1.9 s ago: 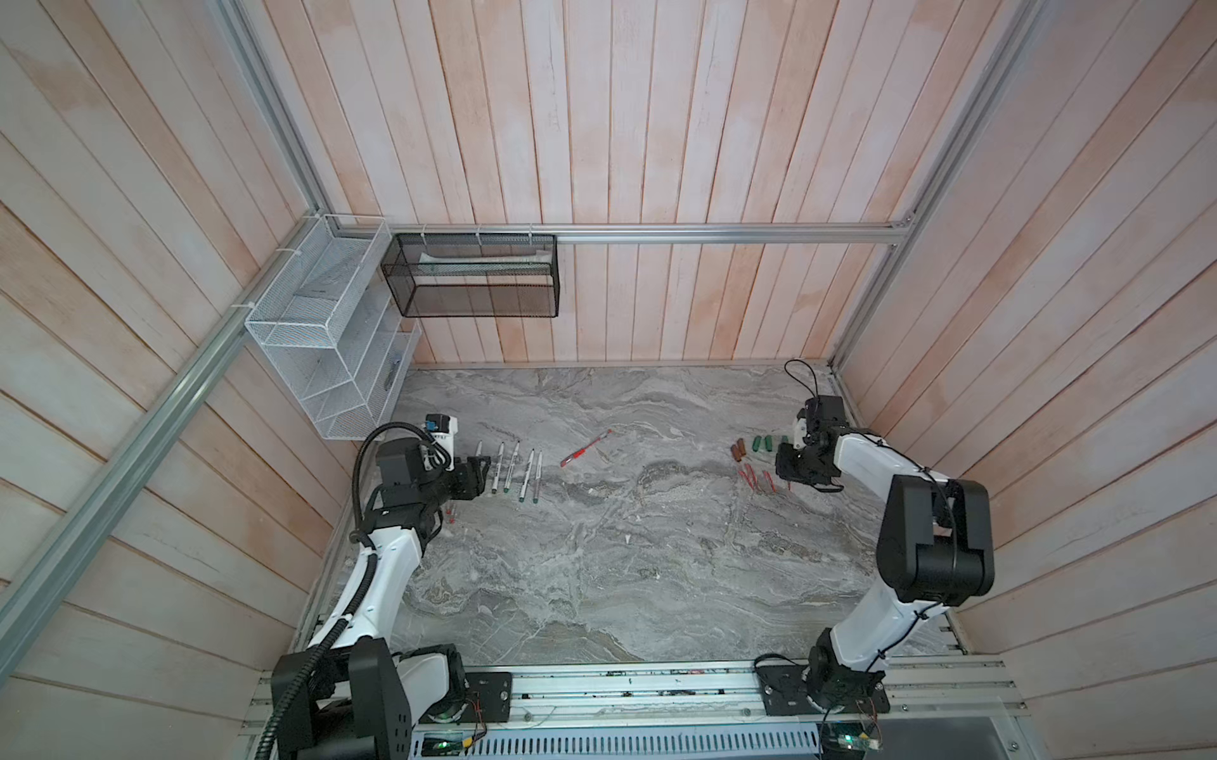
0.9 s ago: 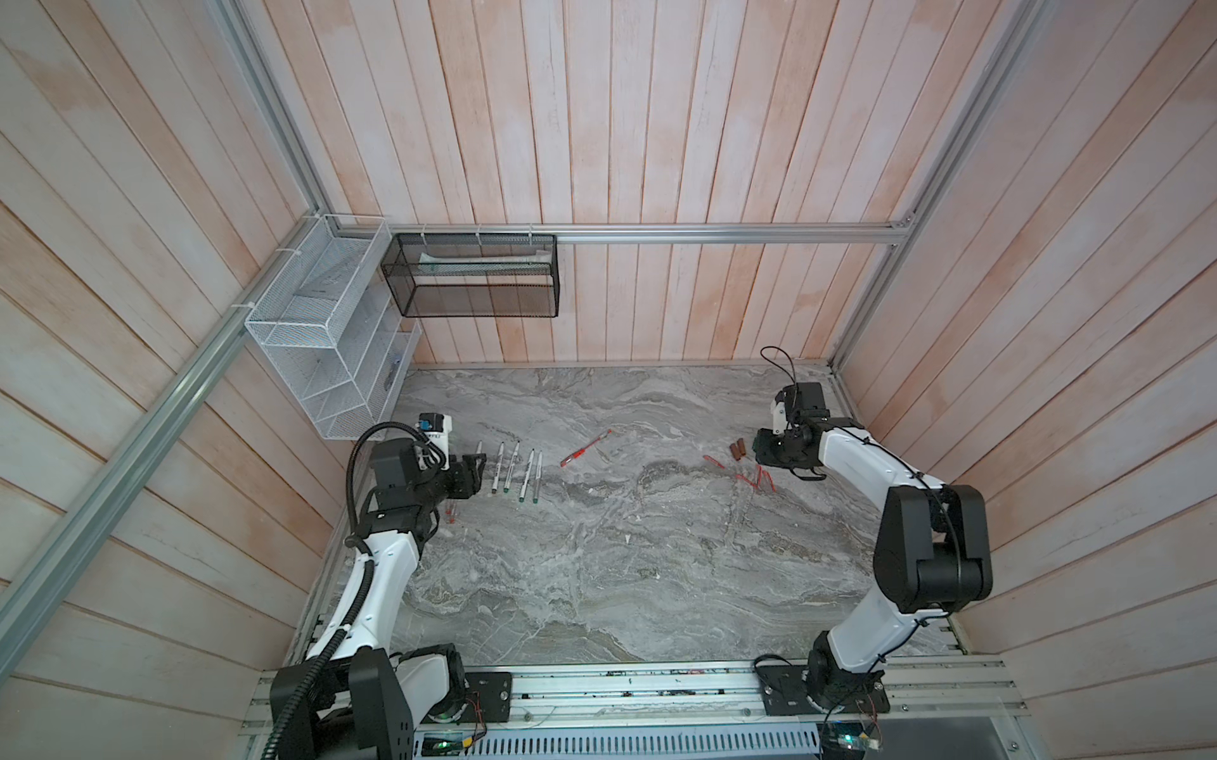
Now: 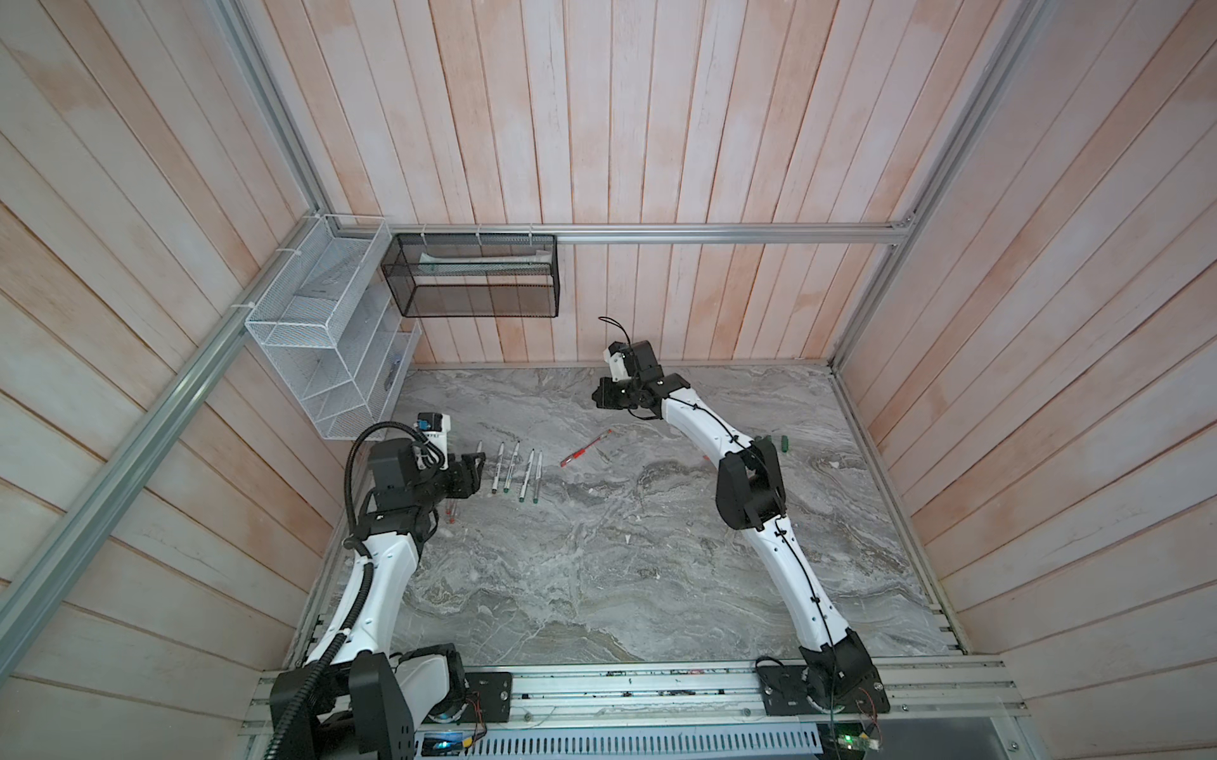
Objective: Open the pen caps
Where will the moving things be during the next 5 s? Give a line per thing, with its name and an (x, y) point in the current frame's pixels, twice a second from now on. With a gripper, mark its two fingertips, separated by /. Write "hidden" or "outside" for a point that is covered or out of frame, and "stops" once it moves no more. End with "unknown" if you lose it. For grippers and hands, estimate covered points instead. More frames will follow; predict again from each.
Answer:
red pen: (584, 448) (584, 448) (586, 462) (588, 467) (588, 468) (588, 471) (588, 477) (592, 478) (570, 471) (500, 515) (497, 517)
red pen cap: (567, 460) (567, 460) (567, 452) (571, 450) (571, 451) (574, 454) (576, 456) hidden (564, 458) (486, 534) (484, 532)
robot's left gripper: (455, 456)/(483, 456) (455, 456)/(484, 456) (457, 457)/(485, 457) (458, 455)/(485, 455) (457, 455)/(485, 454) (457, 454)/(485, 454) (457, 455)/(484, 454) (461, 448)/(488, 448) (511, 414)/(532, 418) (569, 444)/(580, 451) (516, 446)/(539, 454)
robot's right gripper: (591, 396)/(591, 396) (585, 428)/(585, 428) (609, 469)/(610, 469) (607, 471)/(609, 471) (566, 431)/(579, 427) (562, 445)/(574, 441) (563, 451)/(567, 450) (576, 453)/(577, 452) (596, 416)/(596, 416) (606, 418)/(607, 418) (606, 425)/(609, 426)

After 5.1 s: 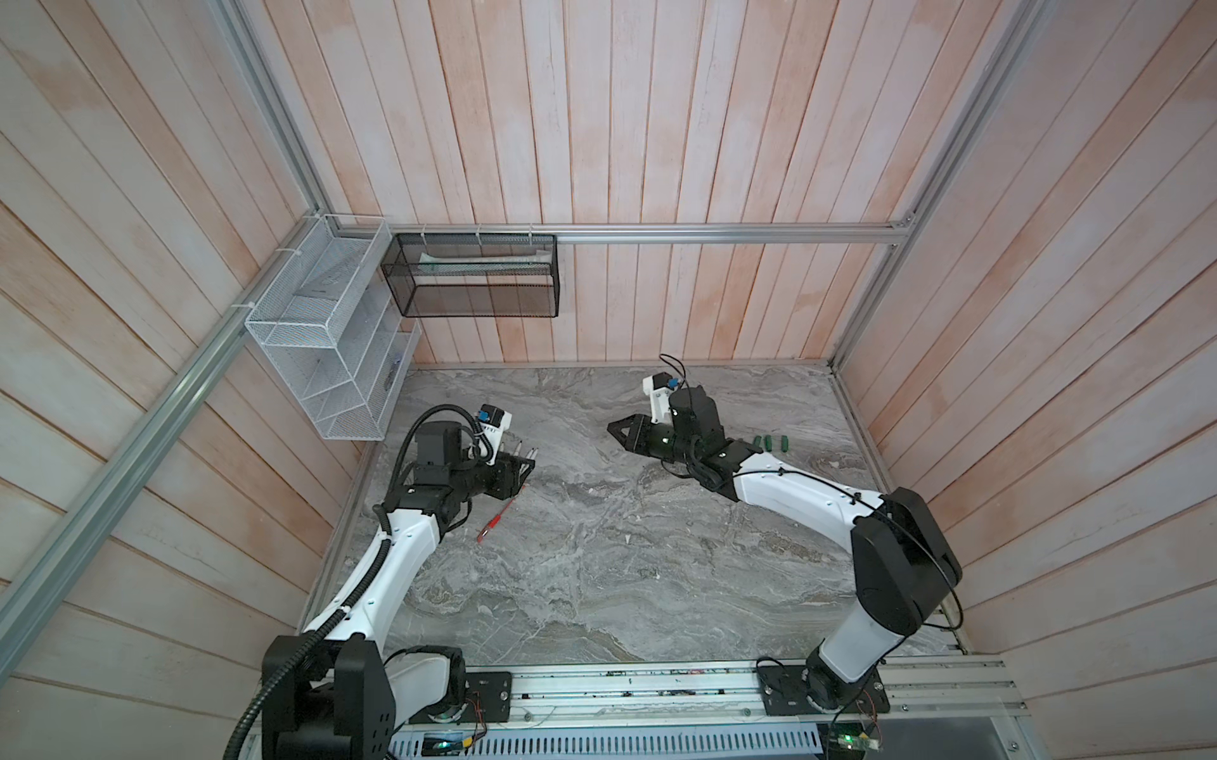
red pen: (496, 517) (496, 515) (503, 520) (525, 529) (548, 488) (550, 417) (559, 422) (558, 422) (558, 422) (571, 415) (604, 398)
red pen cap: (483, 532) (483, 532) (490, 538) (512, 547) (539, 510) (552, 449) (561, 458) (560, 458) (559, 458) (572, 449) (606, 427)
robot's left gripper: (510, 458)/(534, 465) (506, 501)/(523, 507) (500, 511)/(516, 517) (528, 516)/(530, 517) (562, 461)/(565, 462) (551, 426)/(552, 425) (562, 420)/(563, 420) (555, 416)/(555, 417) (555, 417)/(555, 417) (556, 418)/(556, 418) (542, 412)/(549, 413)
robot's right gripper: (609, 427)/(614, 428) (645, 426)/(662, 430) (679, 437)/(698, 441) (685, 436)/(705, 440) (652, 442)/(669, 445) (588, 435)/(600, 436) (559, 448)/(566, 447) (572, 446)/(577, 445) (554, 453)/(558, 451) (549, 458)/(551, 457) (592, 434)/(595, 433)

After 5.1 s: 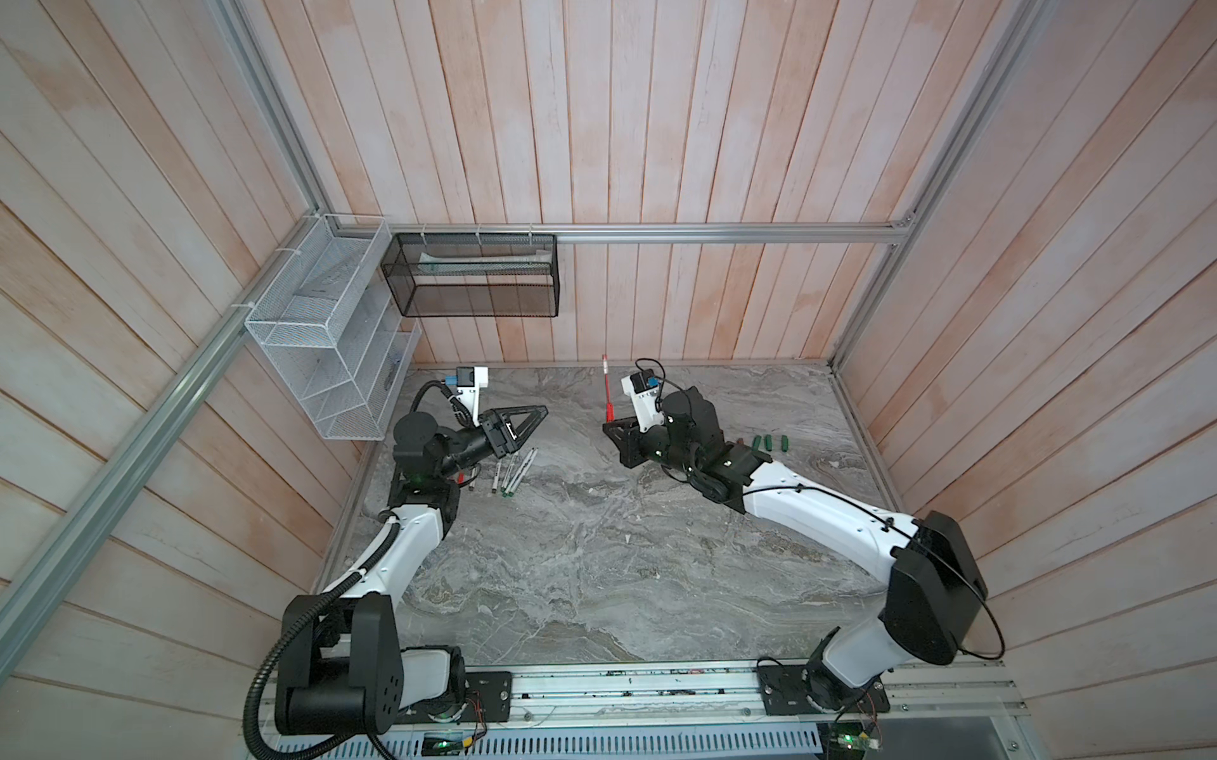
red pen: (608, 395) (632, 442) (612, 452) (598, 465) (597, 471) (542, 480) (453, 456) (416, 464) hidden hidden hidden
red pen cap: (610, 424) (657, 442) (640, 444) (628, 455) (627, 458) (690, 417) (698, 435) (713, 445) hidden hidden hidden
robot's left gripper: (537, 408)/(545, 409) (533, 402)/(544, 405) (572, 417)/(585, 433) (610, 455)/(616, 467) (612, 469)/(614, 472) (556, 482)/(558, 484) (442, 452)/(446, 453) (404, 465)/(407, 465) (412, 470)/(416, 471) (413, 472)/(419, 473) (403, 464)/(424, 465)
robot's right gripper: (606, 427)/(609, 425) (666, 440)/(667, 438) (647, 437)/(647, 435) (633, 448)/(633, 447) (634, 449)/(633, 447) (700, 412)/(700, 410) (700, 438)/(701, 436) (727, 449)/(730, 446) (738, 455)/(741, 453) (736, 459)/(739, 456) (727, 463)/(730, 461)

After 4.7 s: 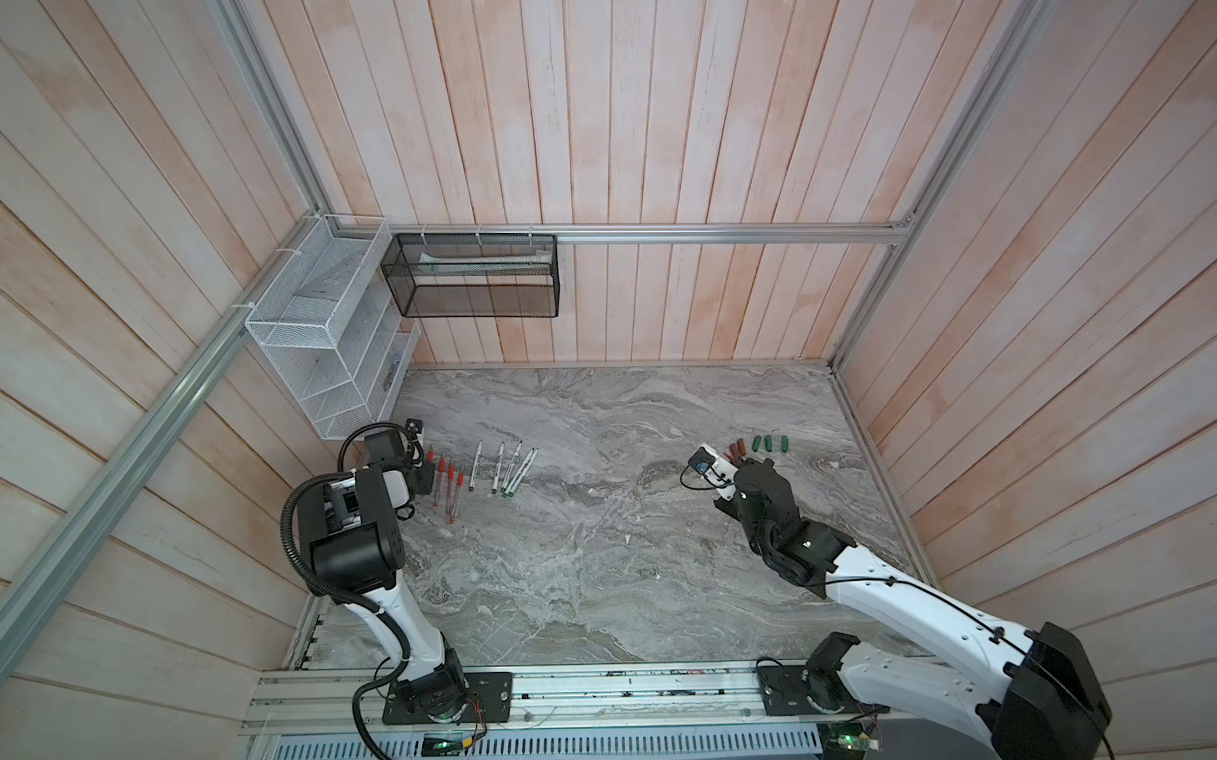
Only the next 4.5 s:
robot's left gripper: (408, 470)/(422, 471) (398, 431)/(426, 433) (454, 426)/(499, 434) (466, 445)/(508, 451) (462, 442)/(503, 448) (454, 453)/(497, 460) (452, 448)/(497, 456) (451, 458)/(496, 465) (462, 468)/(504, 475) (452, 456)/(497, 456)
robot's right gripper: (733, 461)/(736, 459) (719, 463)/(720, 460) (696, 470)/(697, 466) (693, 476)/(694, 473) (691, 474)/(698, 462) (702, 439)/(729, 415) (773, 440)/(812, 439) (797, 455)/(835, 463) stops

